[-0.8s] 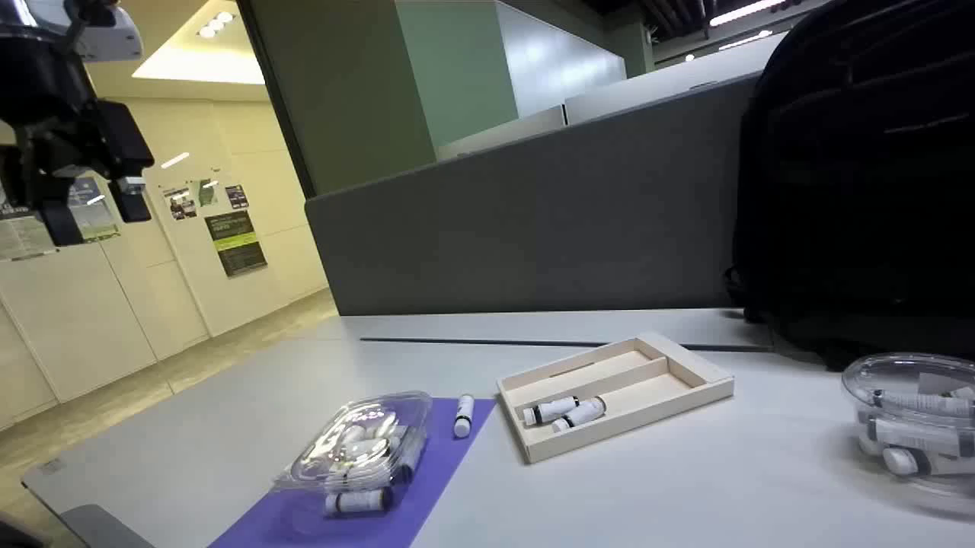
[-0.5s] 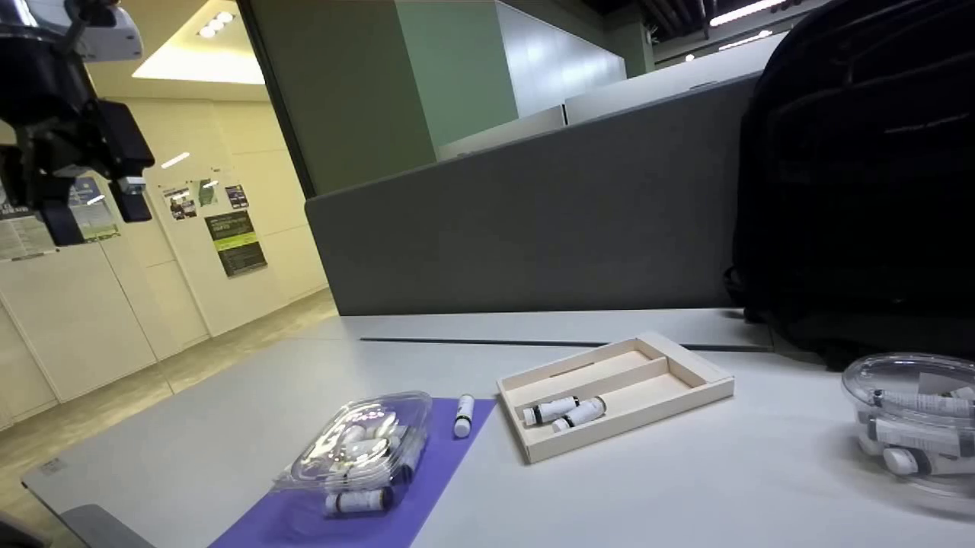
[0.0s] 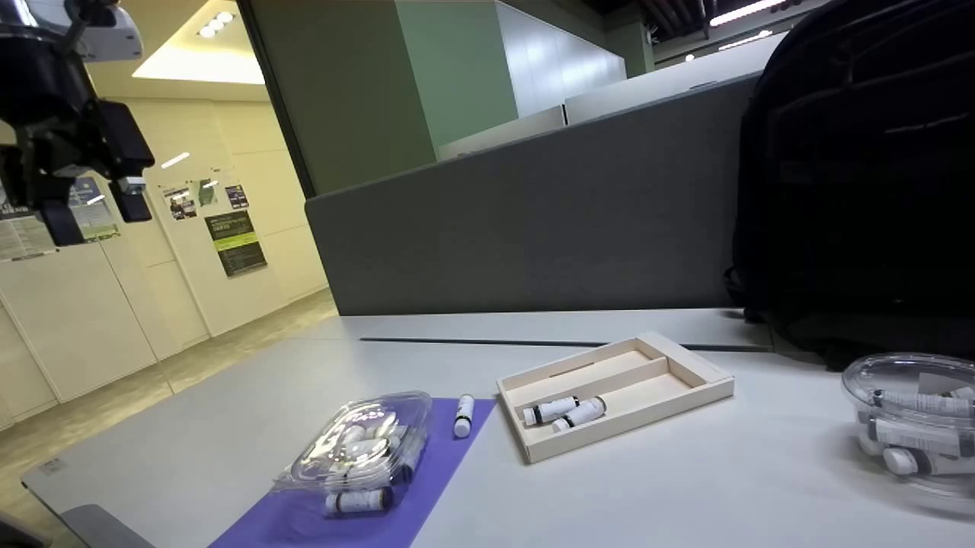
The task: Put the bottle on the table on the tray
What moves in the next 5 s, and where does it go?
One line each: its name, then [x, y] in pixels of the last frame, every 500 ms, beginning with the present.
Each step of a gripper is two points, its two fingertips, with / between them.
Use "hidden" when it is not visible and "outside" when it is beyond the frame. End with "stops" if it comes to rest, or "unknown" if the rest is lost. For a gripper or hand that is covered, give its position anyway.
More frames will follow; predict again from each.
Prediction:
black two-finger gripper: [70, 242]/[137, 219] [179, 234]/[238, 214] [288, 227]/[338, 209] [343, 261]/[393, 257] [366, 271]/[417, 268] [392, 313]/[444, 313] [419, 355]/[471, 358] [434, 382]/[483, 389] [439, 396]/[484, 404] [453, 407]/[482, 415] [465, 408]/[478, 416]

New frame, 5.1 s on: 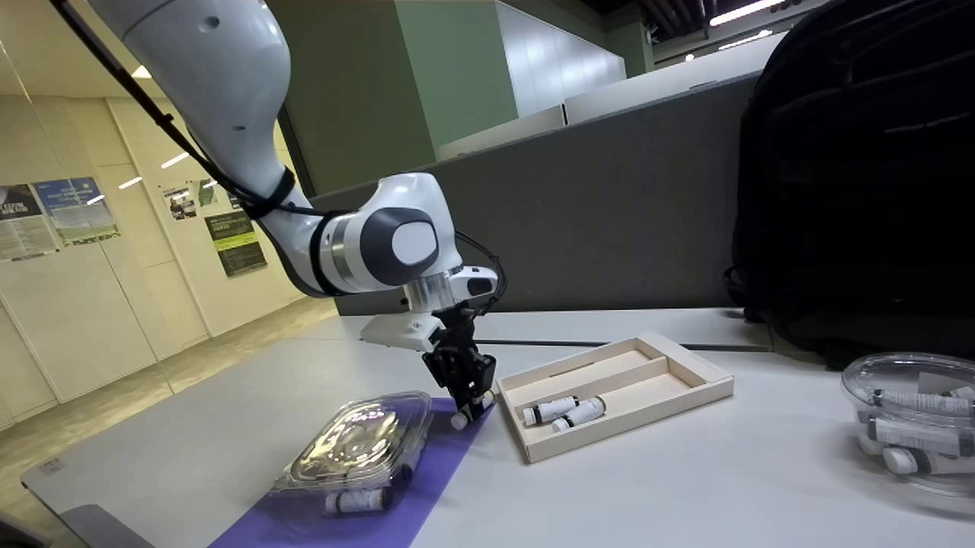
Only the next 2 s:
small white bottle: [472, 409] [490, 359] [524, 358] [534, 368] [543, 382]
black two-finger gripper: [466, 408]/[477, 416] [487, 359]/[493, 367] [521, 359]/[526, 367] [531, 368]/[536, 378] [529, 366]/[540, 380]

